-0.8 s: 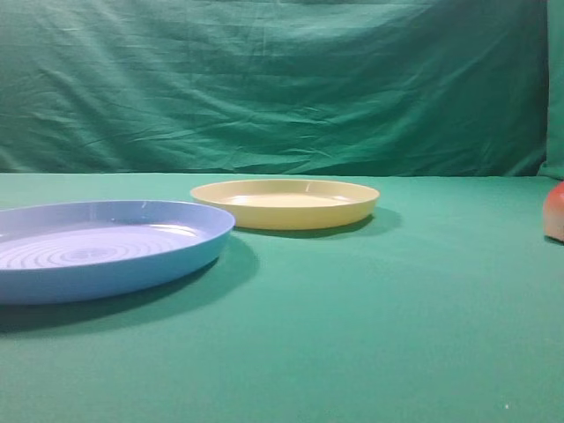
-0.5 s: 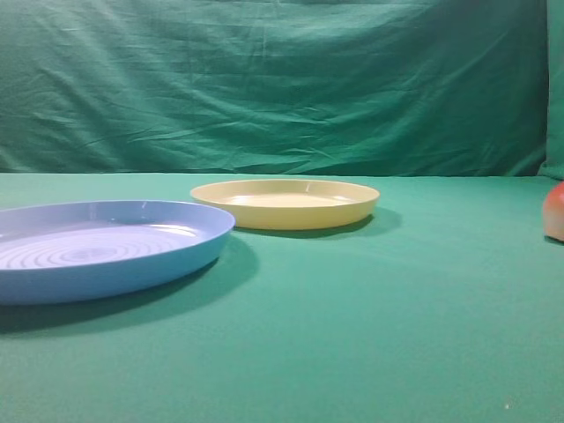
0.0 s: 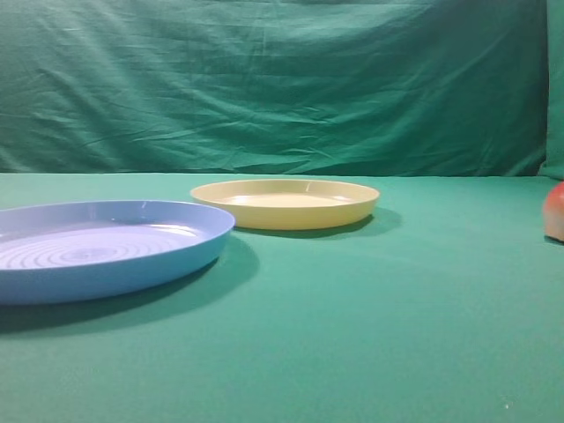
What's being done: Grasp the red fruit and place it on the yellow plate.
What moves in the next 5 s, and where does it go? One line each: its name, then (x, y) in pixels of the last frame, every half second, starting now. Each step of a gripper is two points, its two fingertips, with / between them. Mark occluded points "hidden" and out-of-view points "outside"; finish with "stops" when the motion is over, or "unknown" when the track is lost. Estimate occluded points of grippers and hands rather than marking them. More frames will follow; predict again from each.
red fruit: (559, 211) (559, 211) (559, 211) (559, 211) (559, 211) (559, 211) (556, 206) (546, 184) (535, 162) (384, 71) (261, 159)
black robot gripper: outside outside outside outside outside outside outside outside (521, 176)/(553, 165) (364, 87)/(413, 74) (234, 174)/(290, 160)

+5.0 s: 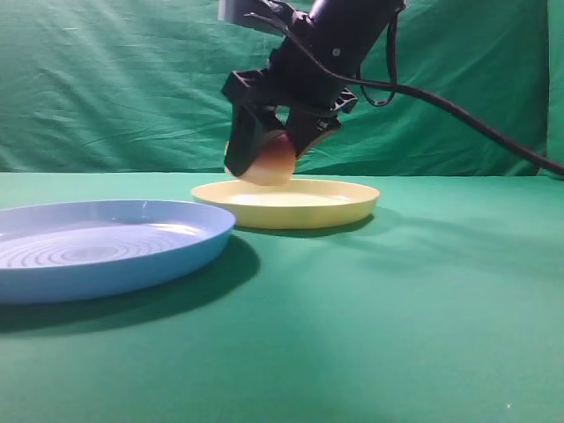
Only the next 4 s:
red fruit: (261, 159) (242, 182) stops
black robot gripper: (234, 174)/(290, 160) (234, 110)/(286, 102) outside outside outside outside outside outside outside

